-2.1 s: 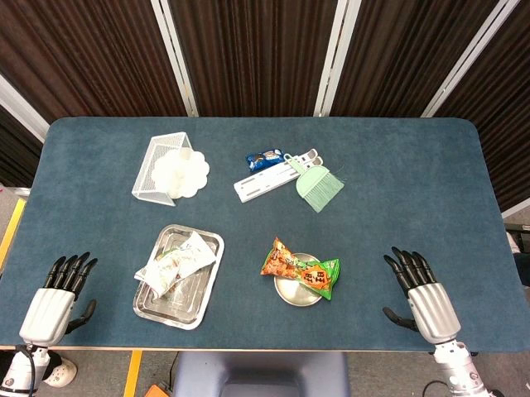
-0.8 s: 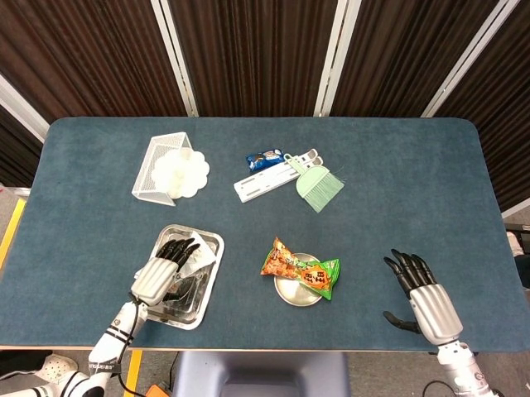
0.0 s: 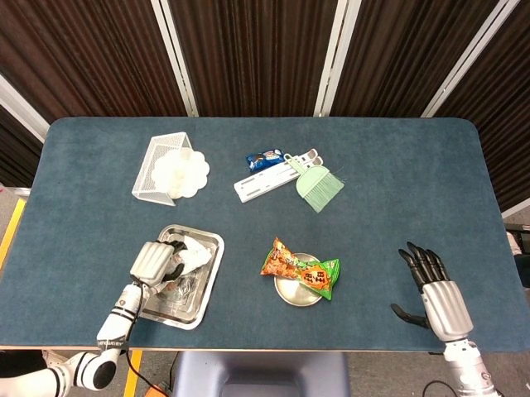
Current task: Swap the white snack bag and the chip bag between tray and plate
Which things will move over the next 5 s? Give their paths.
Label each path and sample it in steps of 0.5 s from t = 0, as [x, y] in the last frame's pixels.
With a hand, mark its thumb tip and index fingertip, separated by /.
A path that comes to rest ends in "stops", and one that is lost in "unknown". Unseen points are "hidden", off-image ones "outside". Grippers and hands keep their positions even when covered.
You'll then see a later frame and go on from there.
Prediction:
white snack bag: [178, 262] [214, 224] [247, 216] stops
orange and green chip bag: [301, 270] [301, 270] [301, 270] [301, 270] [301, 270] [299, 270] [288, 275] [252, 290] [238, 308] stops
left robot hand: [182, 265]/[186, 246] [221, 228]/[225, 210] [258, 217]/[270, 184] [272, 218]/[285, 183] [170, 243]/[179, 205] [113, 278]/[115, 238] [107, 281]/[107, 241] [106, 280]/[105, 240] [103, 279]/[102, 239] [98, 276]/[96, 236] [91, 272]/[87, 232]
right robot hand: [392, 304]/[398, 250] [403, 293]/[417, 238] [407, 287]/[418, 232] [399, 296]/[405, 241] [349, 299]/[347, 245] [312, 292]/[307, 248] [291, 286]/[288, 259] [259, 299]/[249, 272] [242, 305]/[226, 272] [257, 273]/[242, 229] [259, 234]/[246, 183]

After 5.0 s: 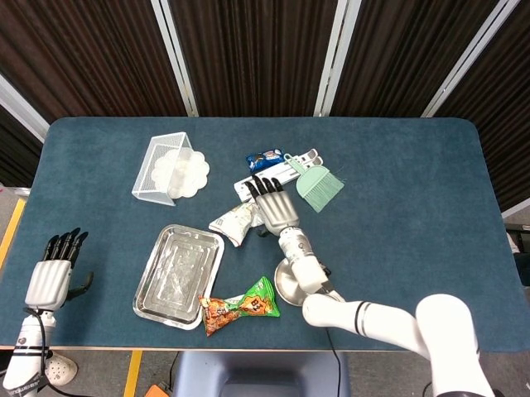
white snack bag: [248, 217] [248, 219] [257, 227] [319, 263] [310, 280] [307, 284] stops
left robot hand: [91, 272]/[87, 232] [84, 270]/[79, 230] [88, 271]/[83, 232] [99, 278]/[97, 237] [96, 277]/[93, 236] [103, 282]/[102, 240] [137, 295]/[145, 253] [191, 314]/[209, 273] [243, 335]/[266, 294] [243, 321]/[262, 282] [238, 303]/[251, 280]
right robot hand: [259, 234]/[246, 183] [241, 234]/[234, 203] [247, 234]/[240, 207] [313, 267]/[309, 237] [302, 281]/[298, 241] [310, 287]/[304, 231] [364, 298]/[364, 239] [397, 302]/[405, 241] [409, 299]/[422, 235] [405, 304]/[413, 240] [402, 305]/[410, 242]

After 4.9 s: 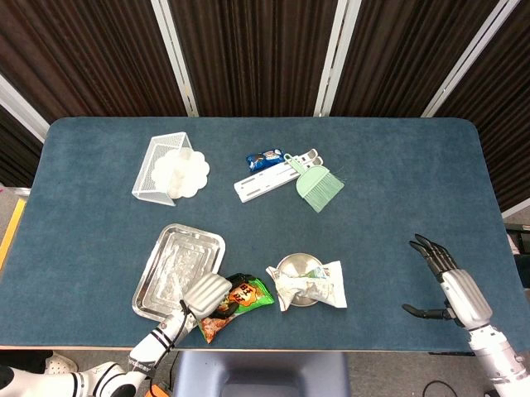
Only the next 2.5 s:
orange and green chip bag: [233, 306] [226, 309] [206, 282] [186, 266] stops
left robot hand: [238, 304]/[252, 279] [239, 295]/[248, 285] [221, 265]/[227, 258] [188, 263]/[199, 238] [182, 266]/[195, 226] [99, 296]/[94, 252]
right robot hand: [402, 305]/[410, 242] [402, 303]/[411, 240] [401, 304]/[407, 241] [394, 310]/[396, 248] [397, 313]/[398, 250] [407, 310]/[410, 251]

